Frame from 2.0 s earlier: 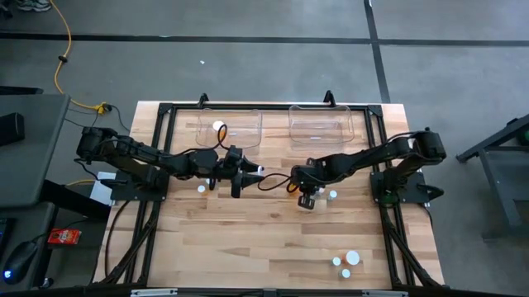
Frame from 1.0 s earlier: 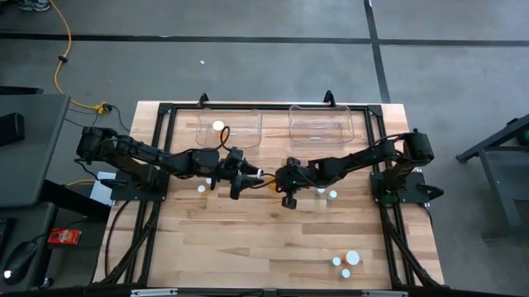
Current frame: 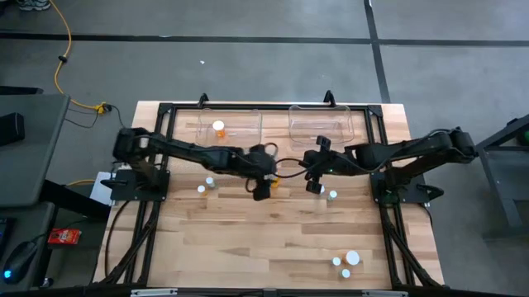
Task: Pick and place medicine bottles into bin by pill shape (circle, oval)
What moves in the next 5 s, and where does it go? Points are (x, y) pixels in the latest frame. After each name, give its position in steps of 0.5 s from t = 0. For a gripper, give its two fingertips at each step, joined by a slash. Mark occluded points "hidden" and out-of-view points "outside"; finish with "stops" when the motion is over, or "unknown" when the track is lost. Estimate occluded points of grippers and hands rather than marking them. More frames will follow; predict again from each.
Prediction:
robot's right gripper: (299, 164)/(299, 164) (301, 164)/(301, 164) (303, 165)/(303, 165) (303, 165)/(303, 165) (303, 165)/(303, 165) (303, 165)/(303, 165) (303, 165)/(303, 165) (302, 166)/(302, 166) (289, 168)/(289, 168) (289, 172)/(289, 172) (281, 178)/(281, 178)

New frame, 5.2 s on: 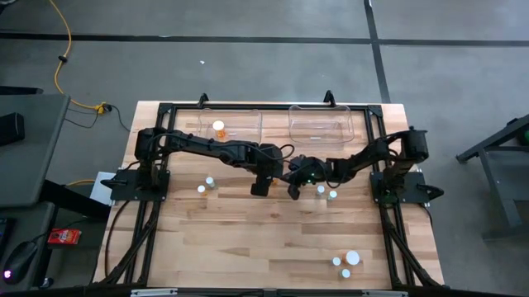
robot's left gripper: (274, 170)/(272, 180) (272, 168)/(270, 178) (271, 167)/(269, 177) stops
robot's right gripper: (280, 178)/(280, 178) (278, 178)/(278, 178) (275, 177)/(275, 177) (276, 179)/(276, 179) (276, 178)/(276, 178) (265, 172)/(265, 172) (266, 166)/(266, 166) (267, 167)/(267, 167) (269, 166)/(269, 166) (288, 162)/(288, 162) (272, 169)/(272, 169)

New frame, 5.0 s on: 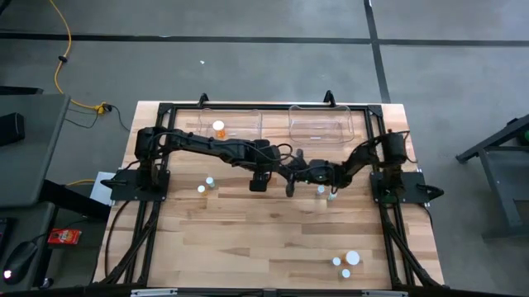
robot's left gripper: (268, 164)/(267, 174) (268, 164)/(267, 174) (268, 164)/(267, 174) (267, 161)/(266, 178) (258, 159)/(257, 176) (252, 162)/(252, 179) (256, 164)/(256, 168) (257, 165)/(257, 165) stops

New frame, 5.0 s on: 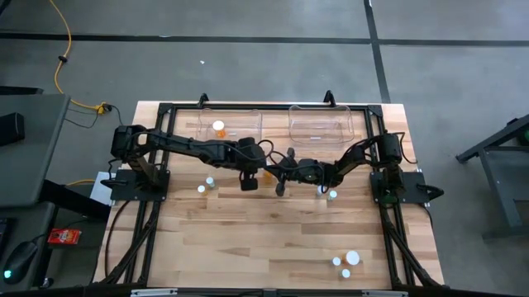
white bottle cap: (267, 164) (267, 164) (263, 165) (251, 168) (244, 171) hidden hidden hidden hidden (246, 170) hidden
robot's left gripper: (260, 167)/(260, 167) (261, 167)/(261, 167) (260, 167)/(260, 167) (252, 164)/(252, 164) (245, 168)/(245, 173) (244, 169)/(244, 182) (244, 172)/(244, 177) (244, 176)/(244, 179) (250, 181)/(250, 181) (245, 170)/(245, 173) (241, 162)/(245, 169)
robot's right gripper: (264, 168)/(264, 168) (264, 167)/(264, 166) (264, 165)/(264, 165) (269, 160)/(269, 160) (276, 159)/(276, 159) (276, 160)/(276, 160) (276, 160)/(276, 160) (276, 160)/(276, 160) (274, 165)/(274, 165) stops

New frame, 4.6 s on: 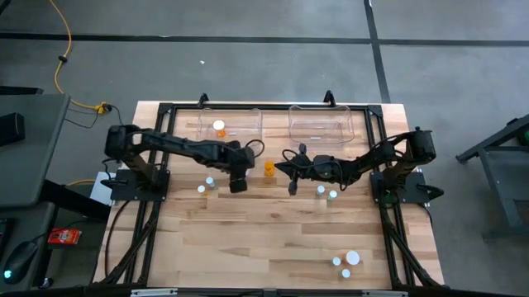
white bottle cap: (246, 170) hidden hidden hidden hidden hidden hidden (253, 172) (256, 164) (254, 161) (254, 159)
robot's left gripper: (244, 168)/(245, 173) (241, 162)/(245, 169) (240, 161)/(242, 166) (241, 179)/(240, 184) (243, 176)/(242, 182) (241, 175)/(240, 179) (244, 180)/(244, 180) (253, 184)/(253, 184) (254, 167)/(254, 167) stops
robot's right gripper: (274, 166)/(274, 166) (275, 166)/(275, 166) (275, 166)/(275, 166) (275, 166)/(275, 166) (275, 166)/(275, 166) (275, 166)/(275, 166) (275, 166)/(275, 166) (273, 169)/(274, 169) (261, 176)/(265, 161) (253, 173)/(257, 155) (250, 171)/(253, 153)

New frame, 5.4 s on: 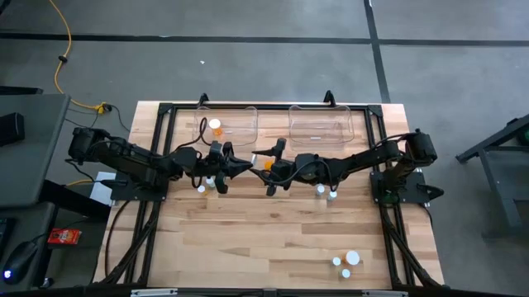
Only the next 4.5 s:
robot's left gripper: (253, 164)/(253, 164) (253, 163)/(253, 163) (252, 158)/(252, 164) (248, 154)/(248, 163) (246, 157)/(246, 167) (234, 153)/(235, 163) (234, 153)/(235, 163) (234, 153)/(235, 163) (237, 155)/(238, 165) (236, 163)/(238, 172)
robot's right gripper: (249, 169)/(252, 153) (250, 167)/(252, 154) (252, 167)/(254, 155) (275, 163)/(278, 152) (268, 168)/(271, 158) (268, 171)/(272, 161) (268, 172)/(271, 162) (266, 170)/(269, 160) stops

